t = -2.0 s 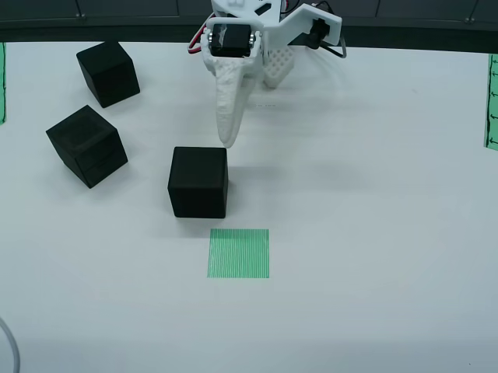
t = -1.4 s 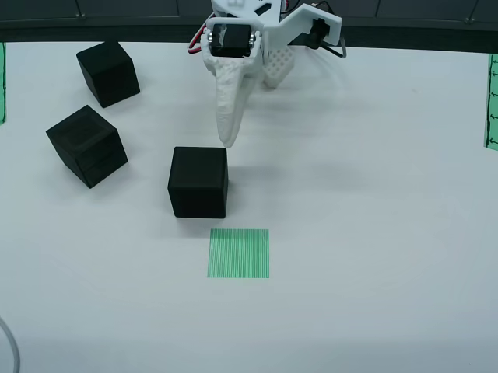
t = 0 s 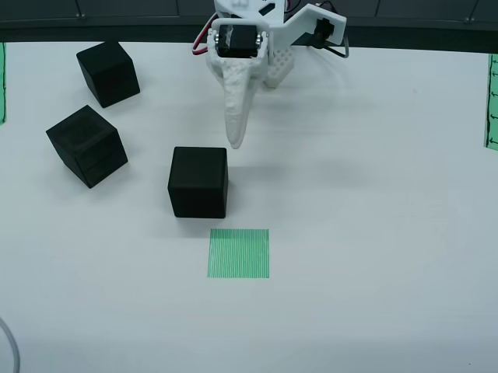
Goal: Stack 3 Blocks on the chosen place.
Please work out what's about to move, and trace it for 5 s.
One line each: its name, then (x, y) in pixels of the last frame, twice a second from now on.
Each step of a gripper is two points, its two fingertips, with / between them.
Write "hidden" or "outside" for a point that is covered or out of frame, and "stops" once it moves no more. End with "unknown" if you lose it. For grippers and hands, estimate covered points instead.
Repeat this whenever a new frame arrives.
black cube with rounded edges: (198, 182) (198, 182) (198, 182) (198, 182) (209, 195) (220, 209) (231, 222) (232, 230) (233, 237) stops
gripper: (236, 149)/(236, 149) (191, 122)/(191, 123) (192, 123)/(197, 140) (190, 130)/(187, 186) (206, 157)/(206, 211) (208, 172)/(202, 209) (237, 200)/(232, 242) (244, 214)/(238, 256) (242, 216)/(235, 259) (242, 217)/(235, 260) (248, 212)/(241, 280)

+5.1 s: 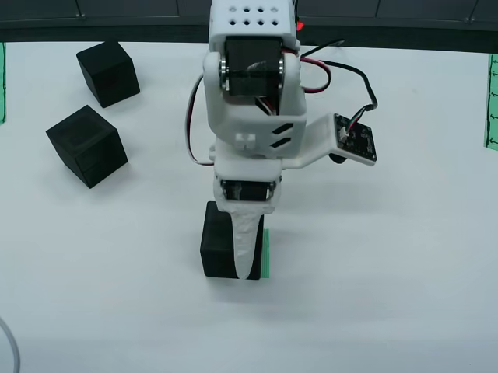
black cube with sharp edges: (87, 146) (87, 146) (87, 146) (87, 146) (87, 146) (86, 145) (90, 137) (99, 124) (121, 128) (165, 157) (208, 186)
gripper: (251, 206)/(246, 273) (240, 151)/(260, 204) (151, 106)/(176, 148) (79, 95)/(106, 135) (62, 111)/(91, 151) (76, 128)/(106, 162) (78, 130)/(100, 155) (91, 112)/(112, 136) (91, 95)/(114, 120) (159, 118)/(183, 142) (218, 160)/(225, 194)

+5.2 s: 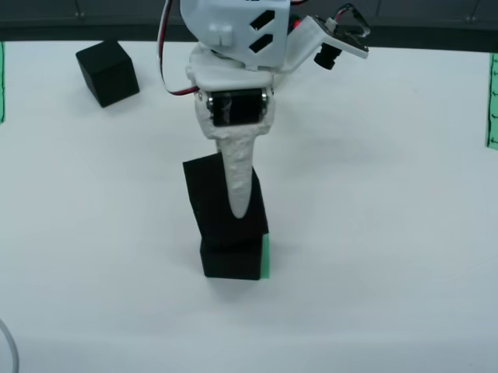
black cube with sharp edges: (226, 198) (238, 209) stops
black cube with rounded edges: (108, 74) (108, 74) (108, 74) (108, 74) (108, 74) (108, 73) (108, 78) (108, 89) (122, 88) (145, 80) (177, 105)
gripper: (231, 171)/(239, 208) (237, 172)/(249, 220) (228, 163)/(241, 212) (150, 106)/(157, 139) (100, 56)/(106, 90) (87, 34)/(95, 66) (95, 59)/(107, 91) (102, 72)/(105, 95) (97, 86)/(95, 111) (117, 76)/(152, 85) (145, 102)/(198, 110)

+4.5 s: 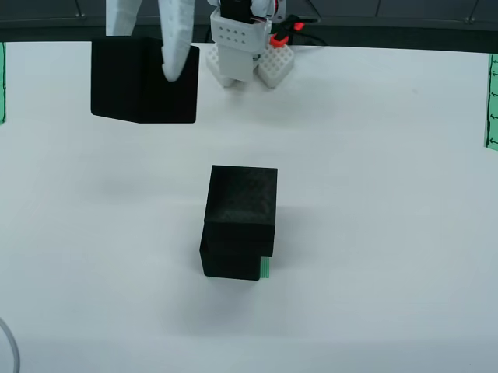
black cube with rounded edges: (145, 80) (177, 105) (227, 151) (230, 167) (227, 164) (226, 163) (228, 165) (236, 168) (242, 169) (238, 172) (237, 173)
gripper: (117, 76)/(152, 85) (145, 102)/(198, 110) (188, 149)/(250, 153) (191, 165)/(251, 171) (187, 158)/(248, 165) (186, 157)/(248, 164) (187, 158)/(248, 166) (201, 162)/(263, 168) (201, 164)/(262, 170) (195, 155)/(290, 166) (174, 135)/(276, 151)

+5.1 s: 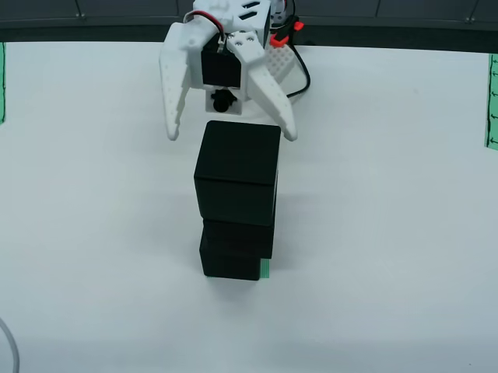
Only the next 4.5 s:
black cube with rounded edges: (237, 173) (231, 173) (225, 174) stops
gripper: (175, 136)/(275, 150) (215, 125)/(225, 122) (233, 115)/(233, 115) (233, 126)/(233, 126) (235, 146)/(235, 146) stops

